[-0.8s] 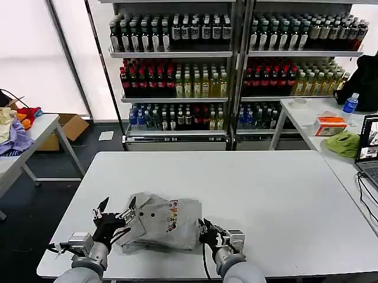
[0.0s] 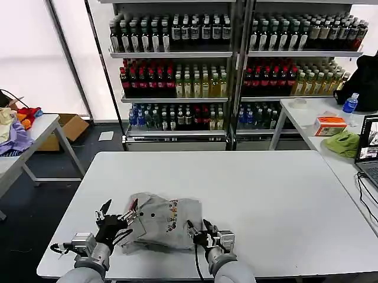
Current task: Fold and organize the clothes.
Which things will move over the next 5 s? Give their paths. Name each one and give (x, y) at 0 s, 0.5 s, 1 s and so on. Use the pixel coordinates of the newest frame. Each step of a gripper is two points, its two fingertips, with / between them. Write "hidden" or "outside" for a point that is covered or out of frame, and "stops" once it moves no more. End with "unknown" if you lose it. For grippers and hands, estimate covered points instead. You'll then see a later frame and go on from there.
folded gray polo shirt: (161, 223) (171, 221) (181, 219) (208, 214) (215, 213) stops
robot's right gripper: (195, 221)/(195, 221) (196, 220)/(196, 220) (210, 210)/(210, 210) (238, 203)/(258, 199) (239, 195)/(260, 191) (216, 208)/(235, 200) (211, 219)/(230, 210) (214, 223)/(233, 215) (213, 226)/(233, 218) (204, 216)/(224, 209) (196, 229)/(214, 221)

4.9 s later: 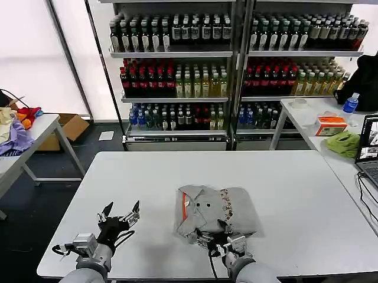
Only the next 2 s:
robot's left gripper: (117, 202)/(139, 201) (117, 203)/(138, 202) (112, 193)/(134, 191) (108, 188)/(132, 186) (109, 185)/(133, 184)
robot's right gripper: (196, 227)/(215, 219) (195, 226)/(214, 218) (231, 199)/(252, 195) (266, 186)/(290, 185) (280, 184)/(306, 185)

